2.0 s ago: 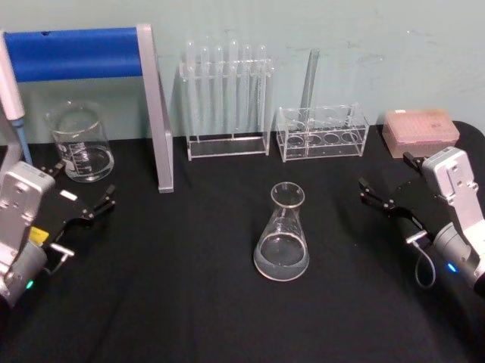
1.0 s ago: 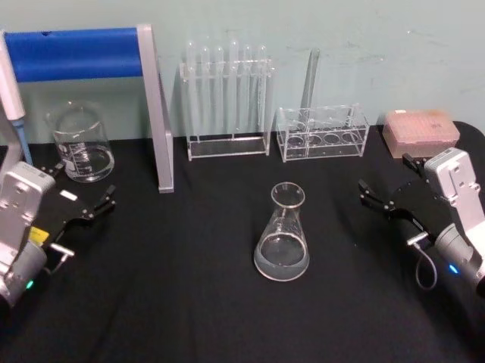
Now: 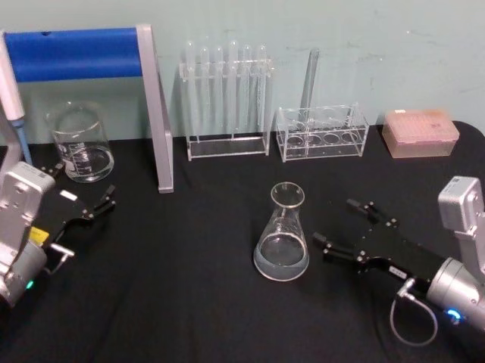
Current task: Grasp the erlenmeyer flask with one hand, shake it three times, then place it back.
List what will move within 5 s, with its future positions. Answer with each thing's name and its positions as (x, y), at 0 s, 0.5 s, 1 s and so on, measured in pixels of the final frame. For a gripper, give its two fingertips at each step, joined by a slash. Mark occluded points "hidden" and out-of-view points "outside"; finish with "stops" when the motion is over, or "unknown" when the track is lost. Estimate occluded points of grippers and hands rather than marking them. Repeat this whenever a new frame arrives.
glass erlenmeyer flask: (282, 234) (282, 234) (282, 234) (282, 234) (282, 234) (283, 233) (289, 221) (297, 197) (301, 185) (297, 188) (289, 196)
robot's right gripper: (317, 236)/(349, 204) (287, 234)/(319, 199) (267, 218)/(300, 186) (262, 211)/(295, 181) (263, 211)/(294, 182) (270, 204)/(287, 188) (273, 197)/(289, 183) (287, 157)/(304, 144) (289, 152)/(307, 138) (289, 153)/(307, 140) (282, 160)/(299, 146)

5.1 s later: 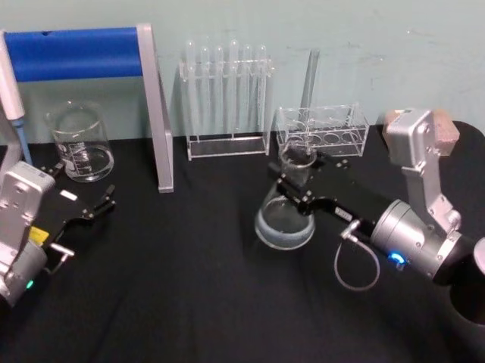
glass erlenmeyer flask: (287, 197) (249, 238) (259, 225) (281, 198) (316, 172) (329, 166) (304, 182) (271, 208) (250, 232) (255, 226) (285, 191)
robot's right gripper: (274, 165)/(292, 151) (228, 210)/(243, 190) (222, 217)/(237, 197) (260, 170)/(277, 154) (307, 137)/(326, 126) (322, 131)/(341, 121) (294, 147)/(312, 135) (254, 177)/(270, 162) (230, 205)/(245, 186) (230, 202)/(246, 183) (272, 155)/(289, 141)

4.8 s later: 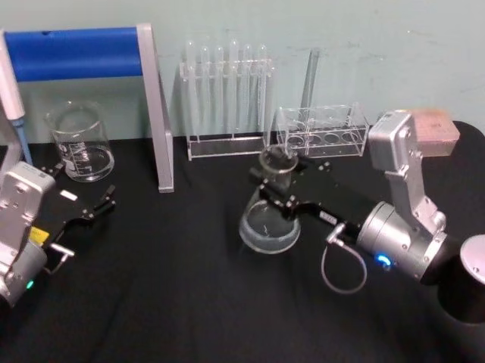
glass erlenmeyer flask: (271, 202) (305, 174) (330, 158) (314, 172) (286, 197) (264, 220) (263, 221) (295, 190) (327, 159) (342, 151) (329, 159)
robot's right gripper: (251, 175)/(267, 159) (296, 136)/(315, 125) (324, 123)/(344, 113) (309, 134)/(328, 123) (256, 175)/(273, 159) (232, 202)/(248, 183) (238, 194)/(254, 176) (277, 153)/(295, 139) (315, 127)/(334, 116) (336, 117)/(355, 107) (321, 124)/(341, 114)

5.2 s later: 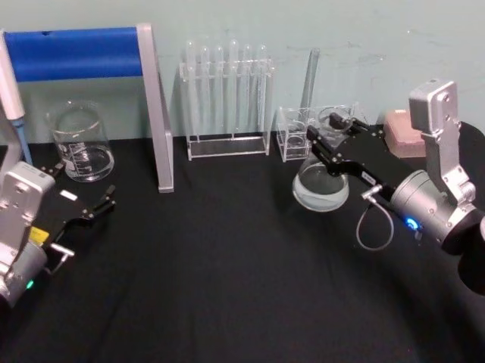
glass erlenmeyer flask: (324, 162) (301, 179) (293, 188) (292, 192) (288, 203) (283, 216) (280, 225) (279, 231) stops
robot's right gripper: (313, 129)/(332, 119) (285, 149)/(303, 136) (278, 155)/(296, 141) (279, 160)/(296, 146) (275, 171)/(292, 157) (268, 188)/(285, 174) (264, 198)/(280, 184) (264, 203)/(280, 189) (263, 206)/(279, 192) (263, 206)/(279, 192) (256, 212)/(285, 186)

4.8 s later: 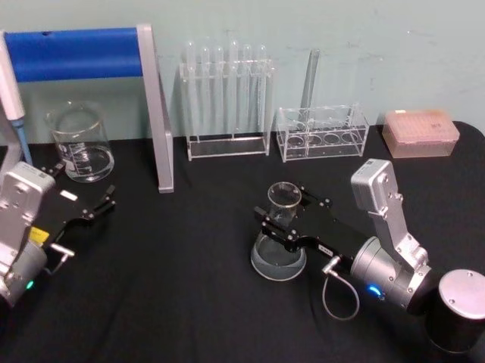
robot's right gripper: (260, 209)/(282, 189) (254, 215)/(289, 184) (259, 218)/(293, 186) (288, 243)/(320, 208) (328, 221)/(363, 190) (339, 176)/(380, 151) (331, 172)/(372, 146) stops

